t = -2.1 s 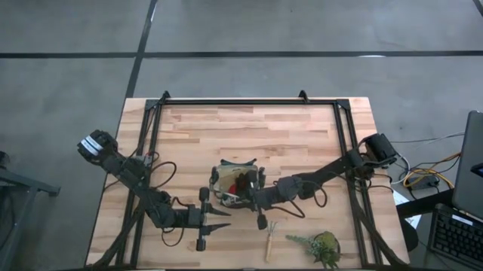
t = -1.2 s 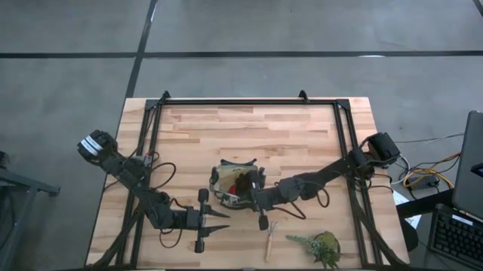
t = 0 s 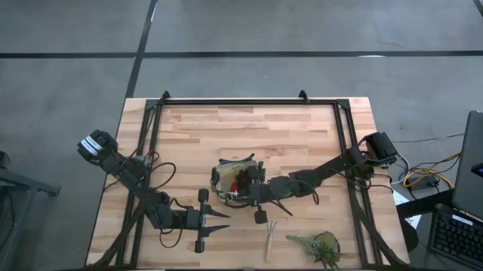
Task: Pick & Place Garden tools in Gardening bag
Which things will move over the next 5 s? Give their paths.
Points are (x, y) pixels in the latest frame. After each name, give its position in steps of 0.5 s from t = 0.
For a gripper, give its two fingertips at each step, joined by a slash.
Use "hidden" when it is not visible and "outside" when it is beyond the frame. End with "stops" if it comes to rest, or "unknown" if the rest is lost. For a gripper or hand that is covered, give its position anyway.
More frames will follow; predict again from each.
small hand rake with wooden handle: (269, 242) (269, 242) (269, 242) (269, 242) (269, 242) (269, 242) (269, 242) (270, 242) (269, 238) (261, 229) (253, 218)
robot's right gripper: (233, 199)/(233, 198) (237, 200)/(237, 195) (255, 209)/(253, 204) (277, 222)/(275, 218) (277, 221)/(276, 217) (277, 225)/(276, 220) (277, 225)/(276, 221) (275, 222)/(275, 222) (272, 220)/(272, 220) (264, 216)/(264, 216) (260, 199)/(260, 199)

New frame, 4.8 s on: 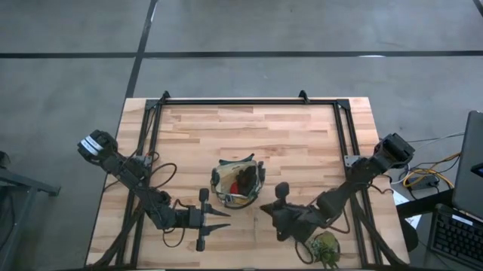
small hand rake with wooden handle: (256, 224) (250, 210) (248, 197) (245, 194) (240, 196) (239, 199) (241, 205) stops
robot's left gripper: (231, 216)/(230, 224) (231, 216)/(230, 224) (231, 216)/(230, 224) (230, 217)/(230, 225) (234, 213)/(234, 221) (234, 213)/(234, 221) (234, 213)/(234, 220) (234, 213)/(234, 220) (233, 205)/(234, 212) (240, 197)/(240, 198) (214, 174)/(214, 174)
robot's right gripper: (261, 207)/(261, 207) (260, 192)/(260, 192) (257, 183)/(257, 183) (254, 183)/(254, 183) (247, 192)/(247, 192) (248, 193)/(248, 193) (248, 201)/(248, 201) (248, 203)/(248, 198) (257, 187)/(258, 184) (278, 178)/(278, 178) (294, 175)/(294, 175)

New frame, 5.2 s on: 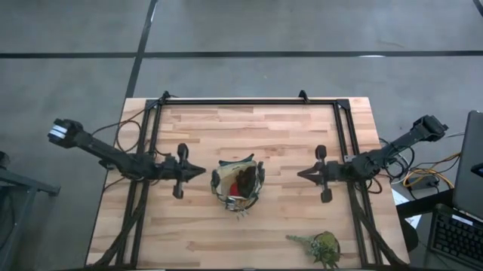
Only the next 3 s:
robot's left gripper: (206, 170)/(206, 170) (194, 165)/(194, 165) (190, 164)/(189, 164) (192, 167)/(192, 167) stops
robot's right gripper: (298, 174)/(298, 174) (302, 167)/(302, 167) (307, 164)/(307, 164) (312, 173)/(312, 173) (307, 167)/(307, 167) stops

